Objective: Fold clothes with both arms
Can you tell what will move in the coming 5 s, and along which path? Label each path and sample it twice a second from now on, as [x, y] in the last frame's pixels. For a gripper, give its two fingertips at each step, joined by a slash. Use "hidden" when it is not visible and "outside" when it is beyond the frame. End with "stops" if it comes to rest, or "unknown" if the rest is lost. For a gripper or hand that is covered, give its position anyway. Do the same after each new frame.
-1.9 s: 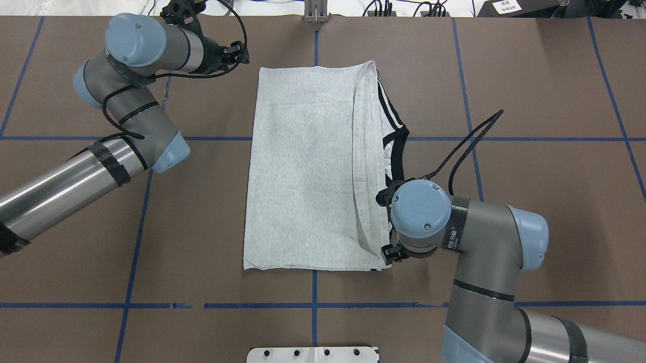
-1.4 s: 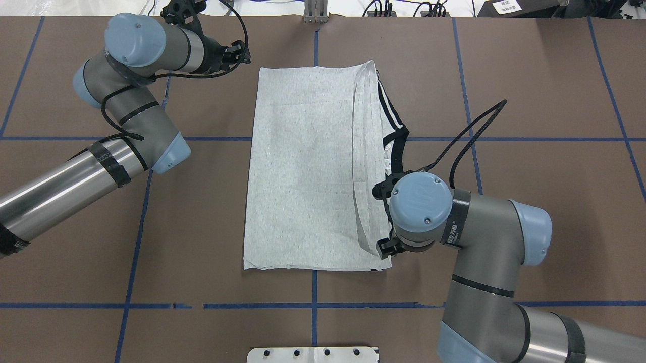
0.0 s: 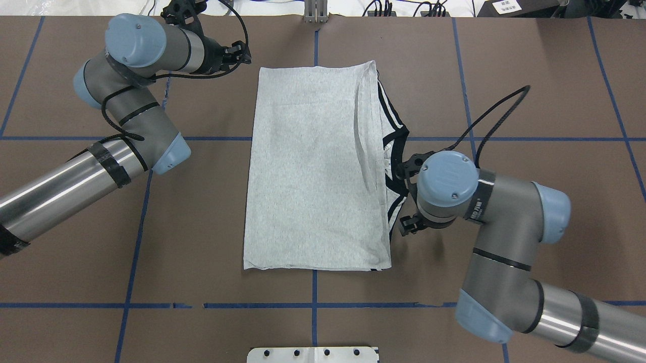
robot's right gripper: [411, 229]/[447, 215] [403, 204]/[440, 190] [366, 172]/[401, 160] [368, 155]/[401, 144] [407, 158]/[441, 145] [377, 184]/[416, 179] [347, 224]/[383, 243] [351, 238]/[382, 263] [355, 242]/[382, 266] [357, 244]/[383, 266] [365, 249]/[379, 262]

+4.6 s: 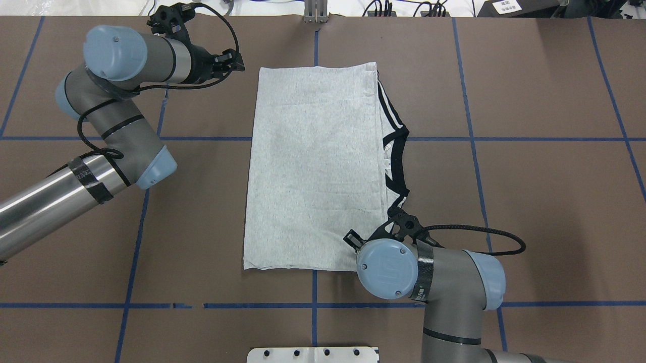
grey shirt with black stripes: [320, 168] [320, 169] [322, 171] [323, 173] [326, 177] [326, 178] [326, 178] [326, 178] [325, 180] [324, 191] [325, 208]
robot's left gripper: [224, 74]/[243, 67] [221, 75]/[240, 68] [218, 75]/[238, 68] [223, 111]/[242, 102] [254, 212]/[271, 196] [260, 279]/[278, 263] [255, 291]/[273, 276] [255, 288]/[271, 275] [261, 280]/[263, 279] [251, 283]/[251, 283] [254, 299]/[254, 298]
robot's right gripper: [358, 244]/[383, 266] [366, 250]/[379, 262] [368, 252]/[370, 254] [377, 253]/[379, 255] [381, 256]/[383, 258] [380, 259]/[382, 261] [380, 259]/[382, 261] [380, 259]/[382, 261] [380, 259]/[382, 261] [374, 265]/[376, 267] [369, 293]/[372, 295]

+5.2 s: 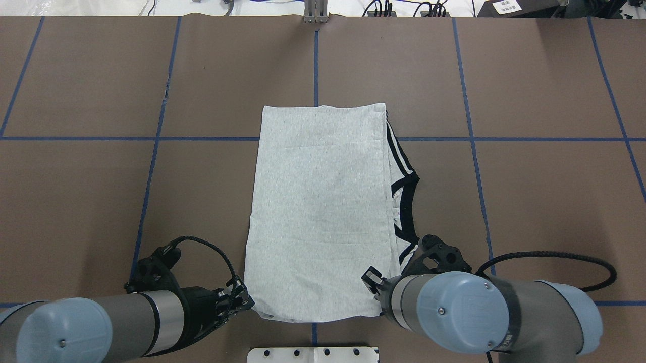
grey shirt with black stripes: [326, 215] [327, 206] [331, 174] [332, 164] [333, 159] [333, 156] stops
robot's left gripper: [252, 301]/[253, 300] [249, 284]/[250, 283] [262, 199]/[262, 198] [258, 143]/[259, 142] [259, 124]/[260, 123] [259, 106]/[262, 104] [232, 67]/[247, 60] [167, 50]/[183, 49] [62, 32]/[76, 36] outside outside
robot's right gripper: [377, 295]/[380, 297] [391, 264]/[394, 267] [391, 195]/[393, 197] [387, 148]/[389, 150] [376, 124]/[378, 126] [378, 110]/[385, 117] [415, 65]/[447, 80] [491, 51]/[528, 56] [578, 51]/[615, 52] [609, 73]/[645, 71] [622, 88]/outside

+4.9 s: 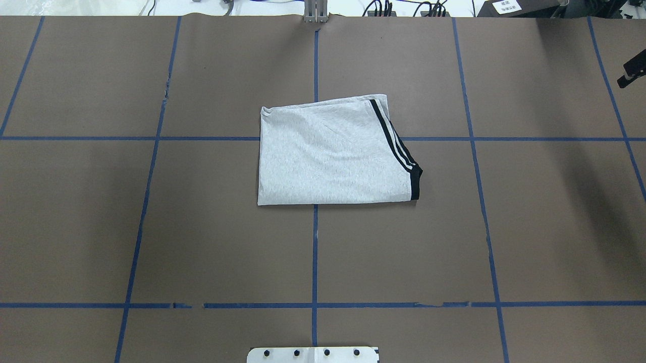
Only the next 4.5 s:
robot's right gripper: [620, 85]/outside [627, 95]/outside [641, 105]/outside outside outside outside outside [641, 122]/outside stops

